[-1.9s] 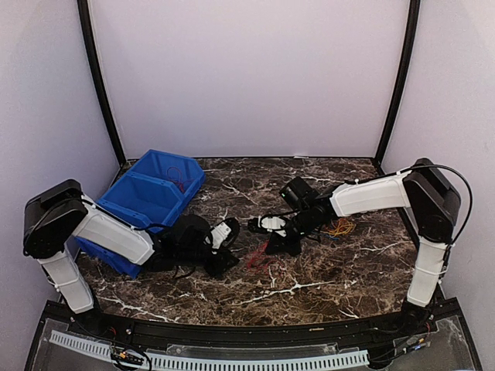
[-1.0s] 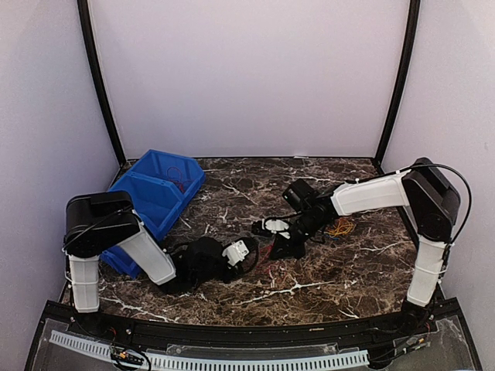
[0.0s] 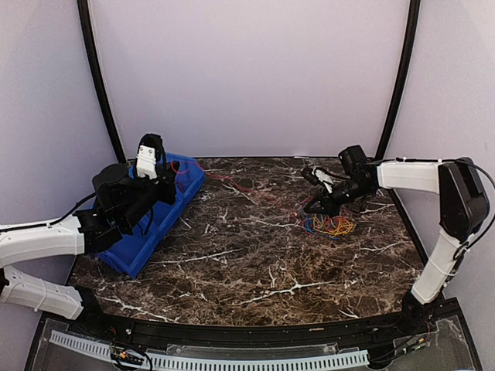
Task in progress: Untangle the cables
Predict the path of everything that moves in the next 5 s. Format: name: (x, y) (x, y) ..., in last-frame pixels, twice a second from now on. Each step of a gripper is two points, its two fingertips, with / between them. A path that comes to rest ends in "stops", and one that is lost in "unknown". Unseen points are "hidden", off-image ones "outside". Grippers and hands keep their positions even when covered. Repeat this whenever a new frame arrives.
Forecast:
red cable: (244, 189) (226, 182) (209, 144) (185, 126) (166, 147) (169, 158) (172, 167) (172, 173) hidden hidden hidden
robot's left gripper: (178, 164)/(178, 164) (196, 117)/(197, 117) (178, 76)/(179, 76) (143, 44)/(144, 44) (153, 108)/(154, 108) (142, 127)/(143, 126) (149, 155)/(150, 155) (152, 162)/(156, 160) (150, 158)/(159, 153) (190, 136)/(199, 135) (247, 183)/(257, 190)
robot's right gripper: (305, 211)/(305, 210) (267, 188)/(270, 179) (321, 226)/(325, 213) (339, 231)/(347, 215) (347, 225)/(357, 210) (348, 224)/(358, 210) (350, 219)/(359, 203) (349, 221)/(358, 206) (348, 223)/(357, 208) (352, 201)/(359, 194) (346, 212)/(354, 209)

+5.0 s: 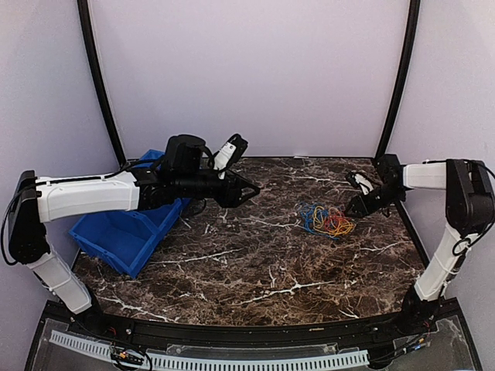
red cable: (333, 220) (333, 220) (327, 219) (318, 228) (321, 227) (317, 221) (290, 228) (275, 219) (216, 146) (253, 192) (247, 221)
yellow cable: (332, 223) (332, 223) (328, 227) (324, 236) (324, 236) (323, 235) (320, 237) (322, 242) (323, 235) (325, 232) (325, 230)
robot's left gripper: (248, 183)/(258, 190) (247, 187)/(257, 195) (262, 194)/(270, 204) (292, 208)/(301, 223) (309, 205)/(318, 219) (314, 195)/(315, 195) (272, 208)/(273, 209) (253, 199)/(254, 200) (141, 53)/(142, 53) (226, 141)/(227, 142) (246, 213)/(246, 213)
robot's right gripper: (345, 214)/(354, 211) (347, 208)/(348, 207) (329, 204)/(329, 203) (323, 214)/(323, 213) (322, 214)/(322, 212) (324, 219)/(324, 213) (312, 229)/(317, 210) (309, 243)/(312, 234) (310, 234)/(315, 225) (315, 233)/(320, 223) (318, 226)/(322, 210)

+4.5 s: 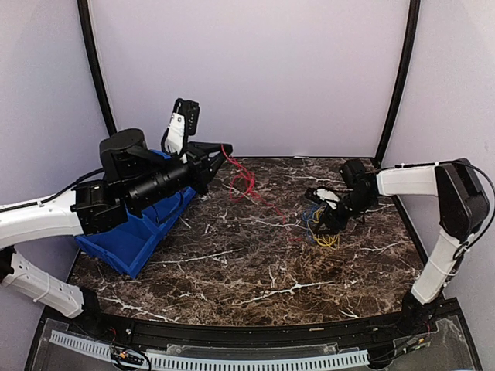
red cable: (255, 195) (246, 223) (238, 251) (242, 248) (246, 244) (248, 241) (258, 240) (254, 238) (245, 234) (236, 252) (235, 255)
robot's left gripper: (228, 147)/(229, 147) (245, 218)/(245, 219) (236, 225)/(237, 225) (242, 209)/(243, 209) (242, 209)/(243, 209) (243, 201)/(244, 202) (223, 177)/(224, 177) (212, 184)/(213, 185) (209, 194)/(210, 194) (215, 212)/(215, 212) (212, 223)/(212, 223)
robot's right gripper: (315, 232)/(320, 221) (317, 229)/(321, 213) (291, 255)/(290, 237) (256, 215)/(257, 199) (264, 229)/(260, 213) (250, 231)/(249, 227) (259, 246)/(258, 246) (258, 247)/(258, 247) (262, 240)/(262, 239) (286, 255)/(285, 248) (270, 274)/(266, 258)

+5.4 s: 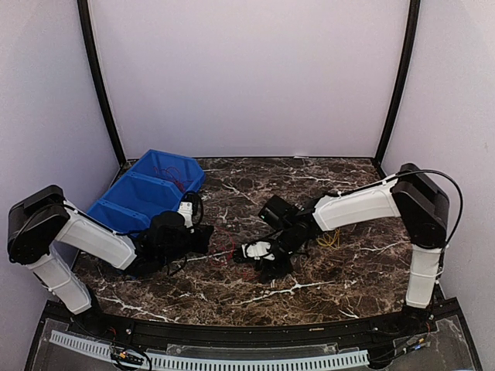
red cable: (236, 259) (238, 249) (240, 251) (241, 251) (240, 233) (229, 195) (213, 186) (221, 194) (224, 196) (215, 179) (189, 150)
robot's left gripper: (212, 227)/(212, 228) (199, 222)/(213, 224) (207, 251)/(213, 253) (220, 256)/(230, 260) (222, 252)/(222, 252) (153, 213)/(154, 214) (99, 174)/(100, 174) (128, 161)/(129, 161) (187, 142)/(188, 142) (177, 81)/(178, 81) (150, 39)/(151, 39)
robot's right gripper: (261, 282)/(258, 271) (265, 263)/(265, 262) (265, 257)/(265, 257) (263, 256)/(262, 255) (280, 227)/(280, 227) (334, 169)/(335, 169) (343, 170)/(344, 170) (313, 171)/(313, 170) (258, 184)/(258, 184) (272, 203)/(274, 194) (316, 227)/(320, 214)

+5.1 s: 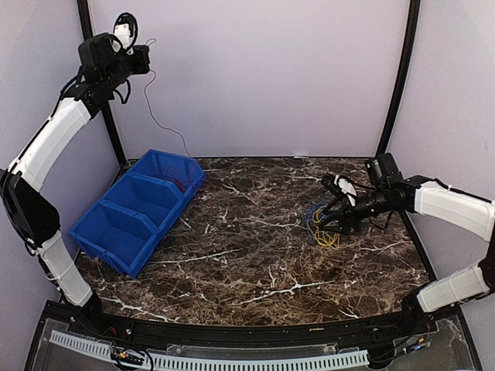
red cable: (182, 143) (189, 168) (189, 161) (191, 167) (194, 183) (195, 190) (197, 194) (198, 195) (198, 195) (198, 195) (194, 190)
robot's left gripper: (150, 50)/(150, 50) (167, 134)/(168, 134) (175, 104)/(176, 104) (149, 87)/(150, 87) (159, 139)/(160, 139) (159, 156)/(174, 156) (191, 156)/(208, 158) (188, 186)/(199, 189) (192, 184)/(194, 184) (193, 183)/(201, 186) (196, 184)/(197, 185)
robot's right gripper: (320, 226)/(325, 212) (326, 219)/(332, 205) (327, 220)/(333, 206) (327, 220)/(333, 206) (327, 220)/(334, 205) (329, 220)/(335, 205) (328, 221)/(335, 206) (328, 223)/(335, 208) stops

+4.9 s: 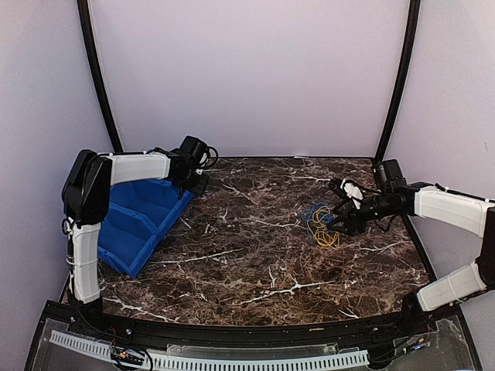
red cable: (198, 195) (184, 178) (166, 169) (166, 173) hidden (164, 173) stops
blue cable: (317, 219) (317, 219) (317, 219) (317, 219) (317, 219) (317, 219) (317, 219) (317, 219) (308, 219) (298, 218) (293, 191)
yellow cable: (325, 227) (325, 227) (325, 227) (325, 227) (325, 227) (325, 227) (325, 227) (325, 227) (320, 230) (307, 230) (310, 219)
robot's left gripper: (196, 185)/(198, 186) (181, 162)/(182, 162) (154, 149)/(155, 149) (152, 155)/(166, 157) (225, 162)/(239, 169) (272, 197)/(286, 199) (301, 203)/(309, 202) (309, 207)/(310, 206) (301, 195)/(302, 195) (283, 194)/(284, 194) (252, 114)/(253, 114)
robot's right gripper: (328, 226)/(334, 212) (328, 227)/(334, 212) (328, 227)/(334, 213) (331, 222)/(338, 208) (341, 204)/(349, 197) (331, 209)/(340, 202) (330, 214)/(339, 206) (330, 215)/(338, 207) (309, 206)/(316, 188) (291, 220)/(292, 214) (304, 219)/(305, 219)

